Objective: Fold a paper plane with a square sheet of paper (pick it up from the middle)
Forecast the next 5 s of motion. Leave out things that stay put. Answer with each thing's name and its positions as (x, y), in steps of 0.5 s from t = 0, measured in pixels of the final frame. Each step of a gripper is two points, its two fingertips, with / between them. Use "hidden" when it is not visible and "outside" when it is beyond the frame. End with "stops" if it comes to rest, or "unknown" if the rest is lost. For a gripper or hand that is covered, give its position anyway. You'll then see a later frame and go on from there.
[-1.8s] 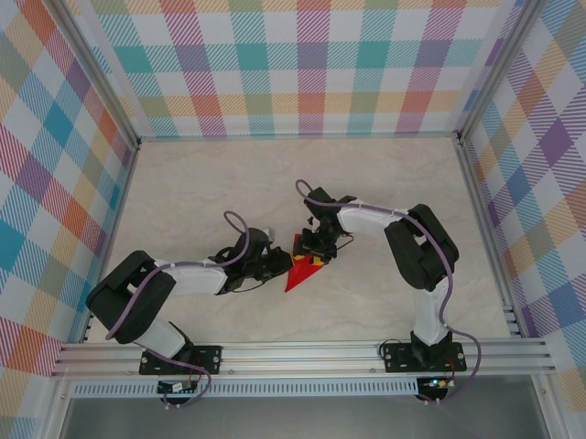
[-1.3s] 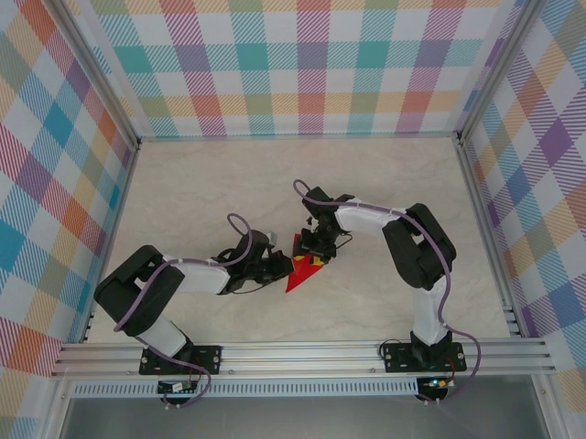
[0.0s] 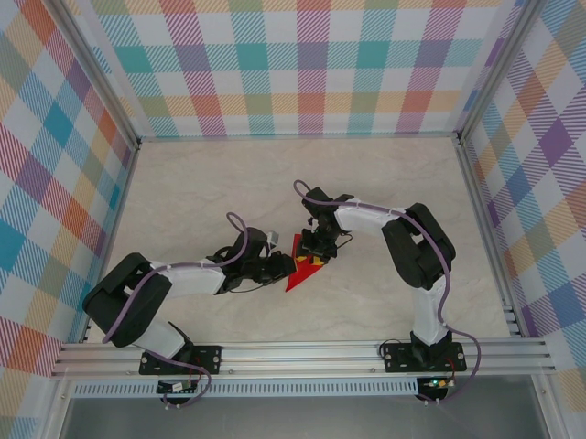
robot's right gripper: (301, 263)/(312, 266) (301, 263)/(312, 266) (301, 263)/(312, 267) (300, 263)/(313, 267) (299, 263)/(313, 267) (300, 263)/(313, 267) (300, 263)/(313, 267) (298, 259)/(311, 263) (308, 248)/(314, 250) (299, 257)/(300, 257) (300, 262)/(300, 262)

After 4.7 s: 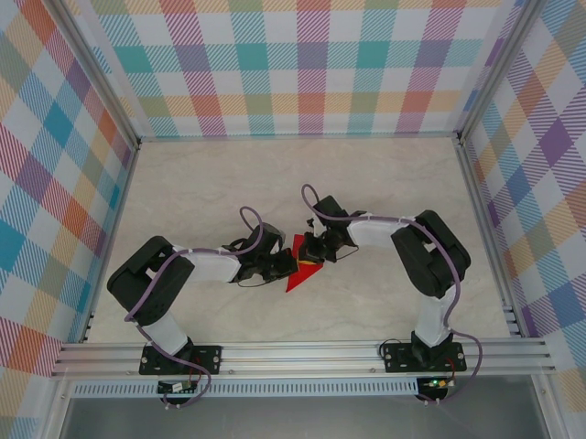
robot's right gripper: (299, 261)/(300, 261) (302, 260)/(302, 260) (307, 255)/(308, 255) (299, 259)/(299, 259) (312, 240)/(312, 240) (322, 227)/(323, 227) (304, 249)/(305, 249) (303, 257)/(304, 257) stops

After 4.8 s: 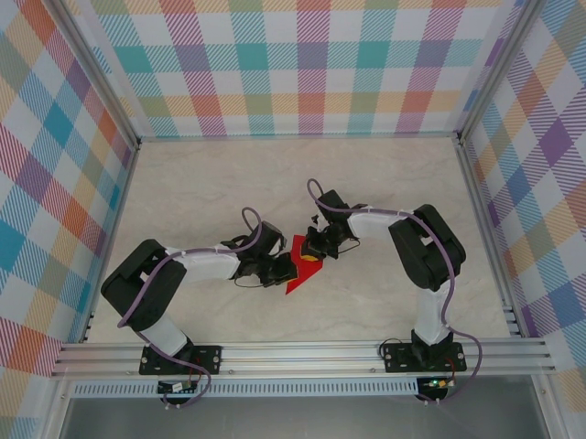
robot's left gripper: (295, 278)/(296, 277) (294, 278)/(295, 278) (294, 281)/(296, 280) (291, 283)/(292, 283) (292, 283)/(293, 283) (288, 287)/(290, 286) (287, 287)/(289, 286) (284, 291)/(284, 291) (287, 277)/(287, 277) (289, 277)/(289, 277) (286, 283)/(286, 283)

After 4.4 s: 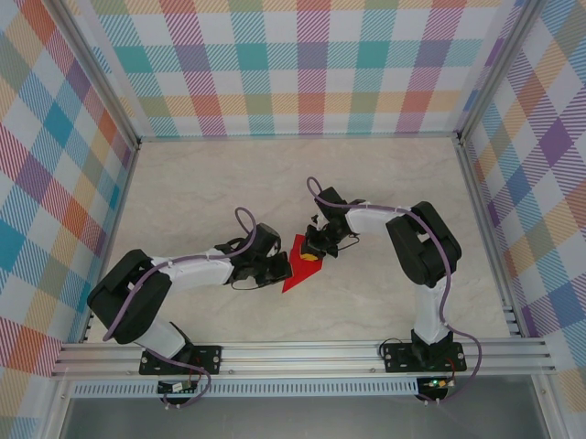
robot's left gripper: (290, 275)/(290, 275) (286, 283)/(286, 283) (286, 283)/(286, 283) (286, 283)/(286, 283) (290, 280)/(290, 280) (289, 282)/(289, 282) (287, 283)/(287, 283) (286, 284)/(286, 284) (286, 284)/(286, 284) (283, 283)/(287, 281) (263, 264)/(280, 257)
robot's right gripper: (303, 258)/(304, 259) (303, 255)/(304, 255) (292, 261)/(293, 261) (292, 270)/(292, 271) (292, 271)/(292, 271) (290, 275)/(290, 275) (293, 270)/(293, 270) (307, 252)/(307, 252) (322, 235)/(322, 235) (332, 224)/(337, 227) (313, 244)/(324, 250)

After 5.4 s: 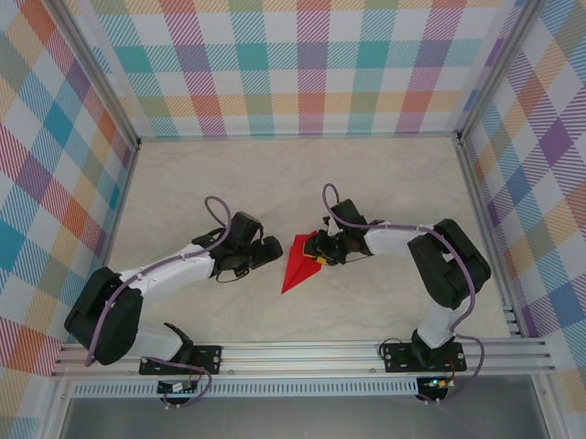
red folded paper: (303, 259) (302, 258) (293, 241) (290, 231) (282, 224) (267, 225) (250, 226) (249, 232) (271, 251) stops
robot's left gripper: (253, 263)/(276, 252) (252, 266)/(275, 249) (259, 261)/(278, 244) (277, 245)/(285, 231) (278, 233)/(281, 227) (278, 232)/(278, 232) (248, 230)/(248, 230) (243, 236)/(243, 236) (271, 248)/(287, 248) (237, 241)/(259, 232) (204, 256)/(227, 239)
robot's right gripper: (305, 253)/(313, 258) (296, 251)/(300, 253) (291, 234)/(292, 234) (286, 216)/(286, 217) (285, 216)/(285, 218) (286, 220)/(290, 226) (307, 215)/(328, 221) (323, 223)/(348, 230) (331, 230)/(357, 237) (299, 248)/(315, 251) (261, 259)/(271, 259)

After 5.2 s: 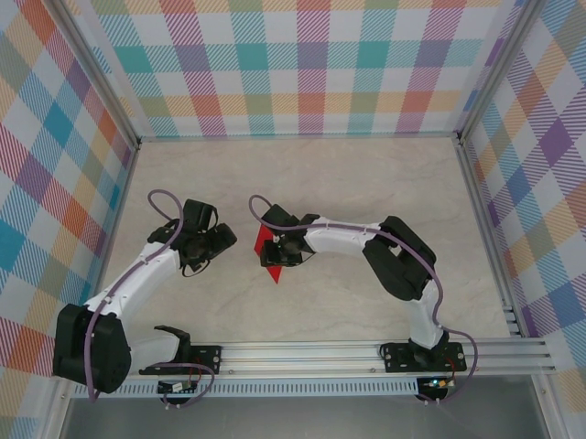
red folded paper: (272, 251) (278, 253) (287, 259) stops
robot's left gripper: (205, 257)/(228, 240) (207, 258)/(230, 242) (217, 259)/(239, 242) (227, 260)/(247, 243) (243, 261)/(259, 246) (268, 271)/(280, 261) (272, 274)/(282, 266) (275, 273)/(281, 268) (280, 268)/(282, 265) (285, 261)/(285, 261) (285, 261)/(285, 261)
robot's right gripper: (265, 264)/(275, 263) (280, 272)/(289, 268) (283, 263)/(293, 261) (290, 261)/(299, 262) (295, 263)/(302, 265) (295, 263)/(302, 265) (295, 263)/(302, 265) (295, 263)/(302, 265) (295, 263)/(302, 265) (299, 256)/(311, 254) (300, 270)/(309, 261)

